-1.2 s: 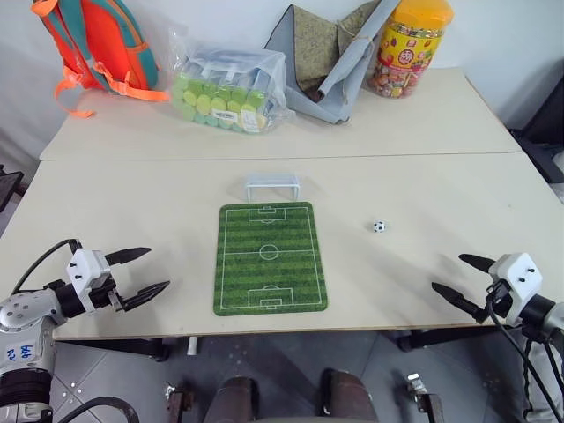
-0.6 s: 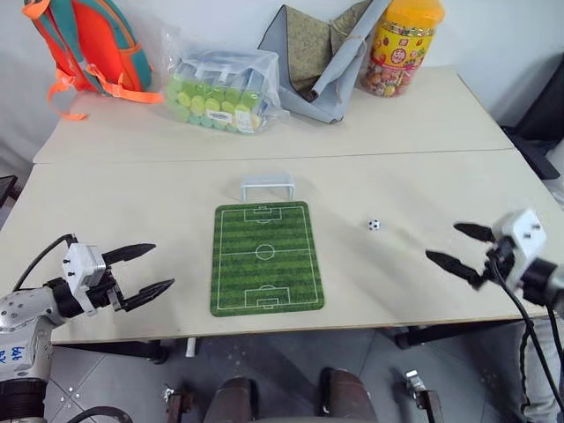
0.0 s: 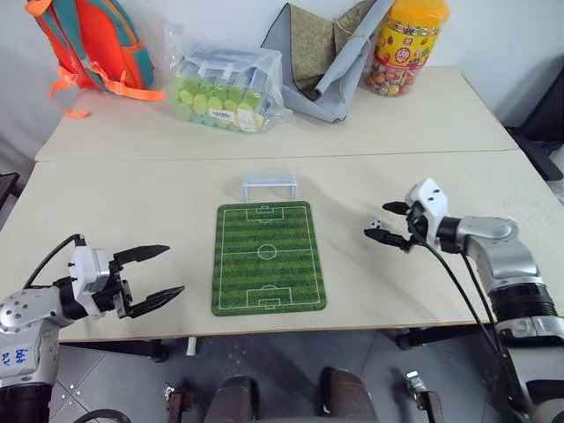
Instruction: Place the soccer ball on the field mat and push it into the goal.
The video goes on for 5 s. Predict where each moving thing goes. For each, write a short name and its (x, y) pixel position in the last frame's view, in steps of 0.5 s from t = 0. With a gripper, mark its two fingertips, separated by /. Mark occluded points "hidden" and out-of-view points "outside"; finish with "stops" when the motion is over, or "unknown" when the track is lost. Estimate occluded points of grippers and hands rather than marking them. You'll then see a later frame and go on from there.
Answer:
small black-and-white soccer ball: (376, 226) (375, 222) (311, 254) (276, 286) (260, 301) (257, 296) (257, 293) (256, 293) (256, 292) (258, 249) (264, 185)
left gripper: (170, 248)/(185, 287) (164, 249)/(181, 288) (173, 254)/(185, 296) (175, 270)/(186, 314) (175, 278)/(187, 323) (176, 273)/(188, 317) (177, 266)/(190, 309) (180, 263)/(193, 306) (181, 264)/(193, 307) (183, 258)/(195, 301) (176, 237)/(192, 274)
right gripper: (382, 206)/(363, 232) (368, 215)/(361, 228) (302, 248)/(299, 263) (267, 280)/(267, 296) (251, 295)/(252, 312) (248, 290)/(250, 308) (249, 281)/(252, 307) (250, 289)/(252, 305) (249, 299)/(250, 305) (261, 255)/(261, 260) (309, 201)/(307, 212)

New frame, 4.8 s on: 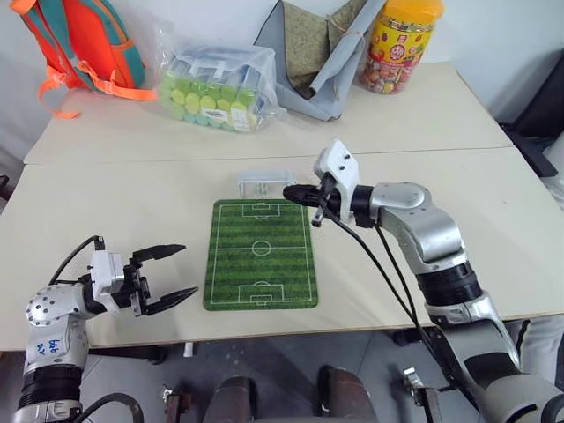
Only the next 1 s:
small black-and-white soccer ball: (261, 189) (270, 179) (279, 182)
left gripper: (186, 247)/(198, 288) (160, 222)/(183, 253) (123, 234)/(149, 263)
right gripper: (284, 189)/(283, 194) (346, 218)/(342, 240) (397, 218)/(389, 249)

